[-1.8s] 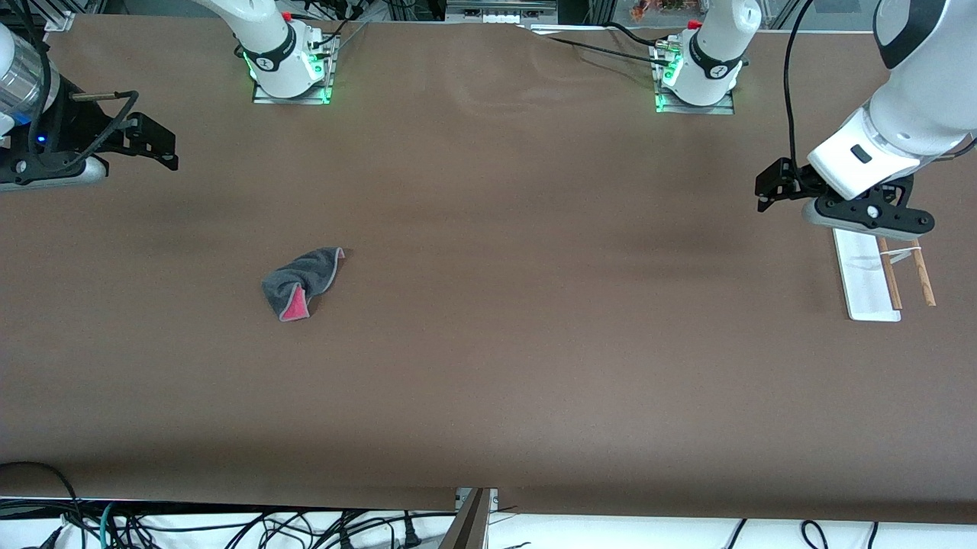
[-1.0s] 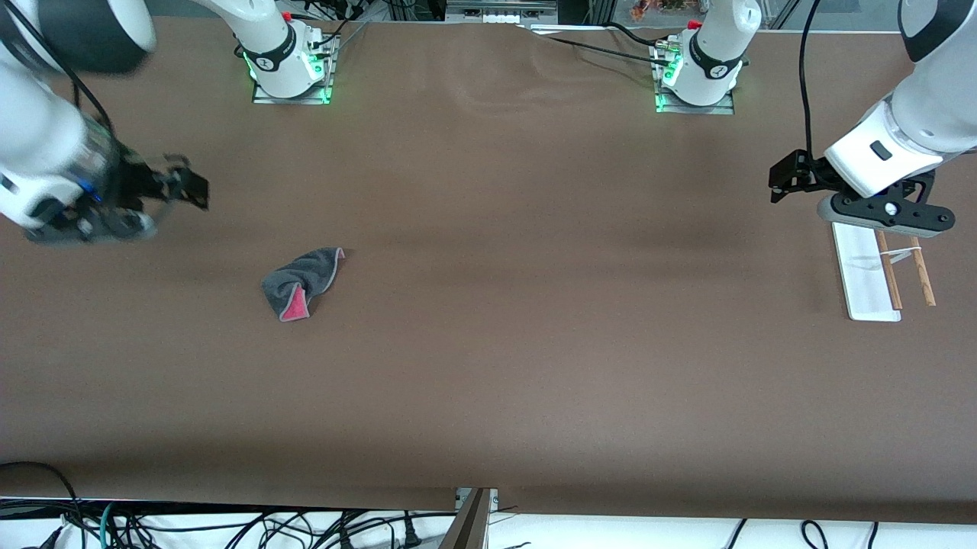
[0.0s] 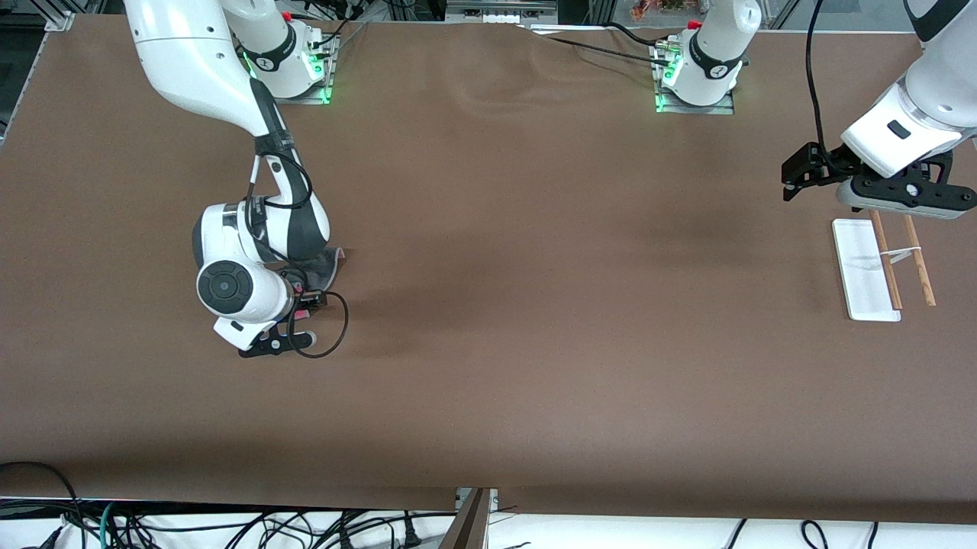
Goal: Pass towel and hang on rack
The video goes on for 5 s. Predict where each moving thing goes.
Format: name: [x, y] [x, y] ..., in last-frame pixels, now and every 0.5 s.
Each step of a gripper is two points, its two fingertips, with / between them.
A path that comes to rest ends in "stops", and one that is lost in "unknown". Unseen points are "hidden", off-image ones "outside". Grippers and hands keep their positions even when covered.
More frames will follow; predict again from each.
grey and pink towel: [302, 284] [302, 284] [302, 284] [305, 281] [308, 278] [323, 275] [360, 271] [416, 248] [474, 222] [527, 215] [579, 207]
robot's left gripper: [787, 195]/[849, 205] [787, 196]/[849, 205] [787, 196]/[849, 205] [787, 196]/[849, 205] [787, 196]/[849, 205] [787, 196]/[849, 205] [784, 195]/[847, 205] [766, 176]/[829, 190] [712, 170]/[763, 191] [655, 162]/[681, 205] [636, 191]/[631, 244]
robot's right gripper: [274, 309]/[313, 303] [282, 317]/[318, 311] [292, 317]/[322, 312] [293, 315]/[314, 311] [304, 311]/[305, 311] [315, 311]/[316, 311] [345, 283]/[346, 283] [404, 254]/[405, 255] [454, 234]/[455, 234] [524, 218]/[524, 219] [561, 211]/[562, 211]

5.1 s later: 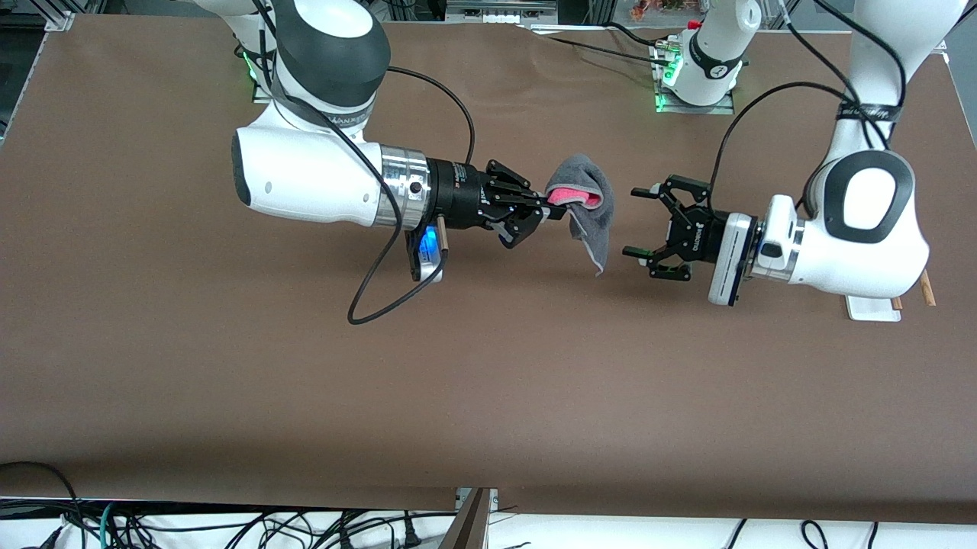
grey and pink towel: [585, 206] [585, 206] [583, 203] [581, 200] [586, 238] [648, 262] [774, 263] [888, 247] [900, 244] [895, 246] [889, 248]
robot's left gripper: [633, 193]/[625, 246] [615, 216]/[601, 269] [600, 228]/[585, 280] [593, 229]/[587, 245] [601, 242]/[600, 243] [674, 239]/[673, 241] [806, 240]/[806, 241] [936, 221]/[937, 222] [963, 223]/[963, 224] [957, 244]/[957, 245] [940, 254]/[940, 255]
robot's right gripper: [563, 210]/[563, 211] [563, 210]/[563, 211] [563, 211]/[563, 212] [563, 211]/[563, 212] [561, 212]/[564, 219] [540, 200]/[556, 246] [462, 232]/[482, 277] [322, 230]/[358, 254] [215, 210]/[264, 221] [125, 199]/[183, 202] [128, 204]/[186, 204]

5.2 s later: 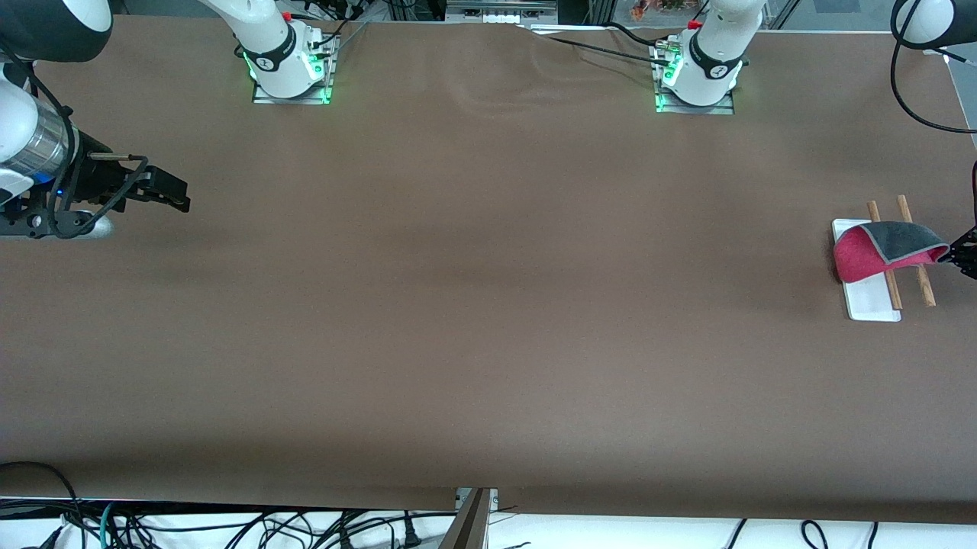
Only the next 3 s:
robot's left gripper: [935, 254]/[937, 257] [944, 246]/[959, 272] outside outside [904, 220]/[955, 256] [769, 224]/[829, 245] [796, 227]/[855, 236]

